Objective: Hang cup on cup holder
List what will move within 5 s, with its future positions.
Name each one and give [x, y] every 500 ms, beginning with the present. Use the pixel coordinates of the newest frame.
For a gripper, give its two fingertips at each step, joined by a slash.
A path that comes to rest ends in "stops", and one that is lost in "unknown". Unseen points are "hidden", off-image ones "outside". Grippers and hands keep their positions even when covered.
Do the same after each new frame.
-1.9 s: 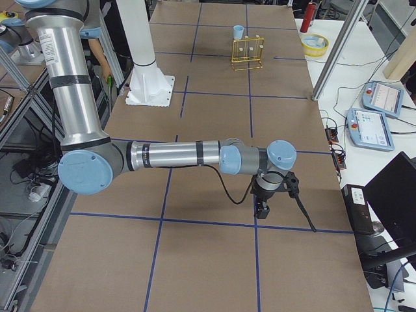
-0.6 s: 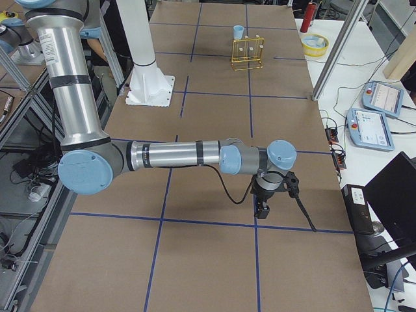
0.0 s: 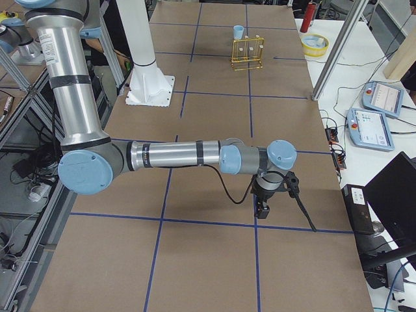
robot's left gripper: outside outside outside/[245, 4] [243, 7]/[243, 12] [239, 11]/[240, 15] [236, 12]/[238, 17] [231, 21]/[233, 25] [229, 24]/[231, 29] [229, 27]/[230, 33] [229, 30]/[230, 36] [229, 32]/[230, 38]

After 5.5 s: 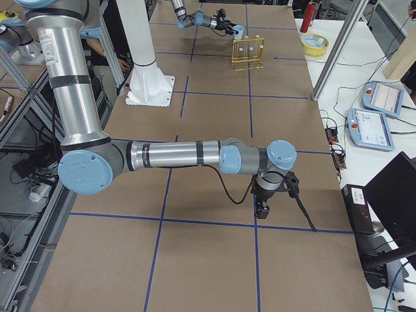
light blue cup: [239, 33] [239, 33] [239, 33] [239, 33] [239, 33] [240, 31] [241, 29] [242, 20] [244, 10] [244, 5] [243, 3]
robot's left gripper: [234, 28]/[236, 35] [237, 30]/[239, 37] [238, 32]/[240, 38] [238, 32]/[240, 39] [238, 34]/[240, 40] [238, 35]/[240, 40] [240, 31]/[241, 36] [241, 24]/[241, 30] [245, 11]/[243, 20] outside/[247, 9] outside

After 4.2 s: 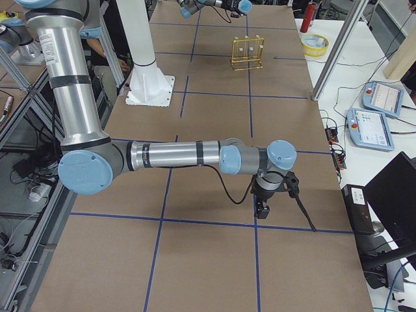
light blue cup: [244, 6] [243, 4] [243, 2] [241, 1] [239, 6] [240, 11] [239, 17] [238, 22] [237, 28] [237, 31] [237, 34]
robot's left gripper: [247, 7]/[244, 17] outside/[248, 4] outside outside [242, 4]/[239, 6] [241, 10]/[239, 12] [241, 19]/[240, 20] [240, 25]/[239, 26] [239, 28]/[238, 28] [239, 32]/[238, 32] [239, 34]/[238, 34]

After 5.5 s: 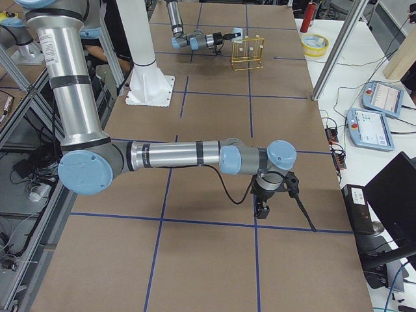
light blue cup: [237, 35] [237, 40] [237, 44] stops
robot's left gripper: [239, 36]/[238, 36] [239, 37]/[238, 37] [238, 37]/[236, 37] [237, 29]/[236, 31] [235, 15]/[234, 19] [235, 7]/[234, 17] [235, 10]/[232, 25] [234, 21]/[229, 33] [231, 31]/[224, 36] [241, 20]/[234, 24] [245, 6]/[239, 10]

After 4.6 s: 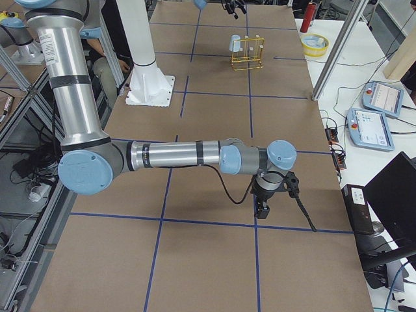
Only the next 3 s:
robot's left gripper: [243, 17]/[235, 22] [245, 3]/[240, 7] outside outside outside outside outside

